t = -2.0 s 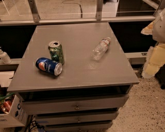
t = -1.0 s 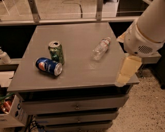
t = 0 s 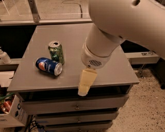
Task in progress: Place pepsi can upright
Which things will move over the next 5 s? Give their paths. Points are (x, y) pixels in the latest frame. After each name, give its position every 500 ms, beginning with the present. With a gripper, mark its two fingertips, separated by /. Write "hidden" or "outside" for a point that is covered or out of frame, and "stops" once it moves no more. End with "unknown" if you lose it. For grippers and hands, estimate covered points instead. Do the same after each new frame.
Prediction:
green soda can: (56, 53) (56, 53) (56, 53) (56, 53) (56, 53) (56, 53) (54, 51) (54, 50) (54, 50) stops
robot gripper: (82, 95)/(87, 46) (81, 94)/(86, 46) (76, 94)/(83, 46) (64, 94)/(71, 47) (53, 92)/(60, 47) (43, 88)/(51, 46) (37, 85)/(46, 45) (35, 86)/(46, 47) (34, 86)/(46, 49) (36, 83)/(47, 53) (38, 80)/(49, 57)

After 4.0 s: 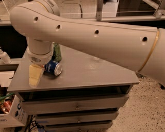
blue pepsi can: (49, 67) (49, 67) (49, 67) (49, 68) (49, 67) (50, 62) (49, 57) (48, 55) (47, 52) (46, 51) (45, 52)
robot gripper: (34, 86)/(46, 49) (36, 83)/(47, 53) (38, 80)/(49, 57) (41, 77)/(49, 60) (43, 73)/(50, 59) (43, 68)/(50, 54) (42, 64)/(50, 50) (40, 61)/(47, 45) (38, 58)/(45, 42) (37, 57)/(44, 39) (36, 58)/(43, 39)

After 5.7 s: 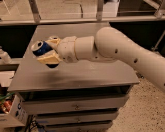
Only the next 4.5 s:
blue pepsi can: (46, 54) (47, 56) (48, 58) (50, 60) (52, 61) (52, 61) (52, 61) (51, 63) stops
robot gripper: (38, 60)/(46, 42) (39, 62)/(47, 45) (42, 64)/(49, 47) (44, 65)/(51, 49) (45, 66)/(53, 51) (45, 66)/(53, 51) (46, 66)/(54, 52) (49, 70)/(58, 52) (57, 75)/(69, 51) (65, 79)/(81, 49)

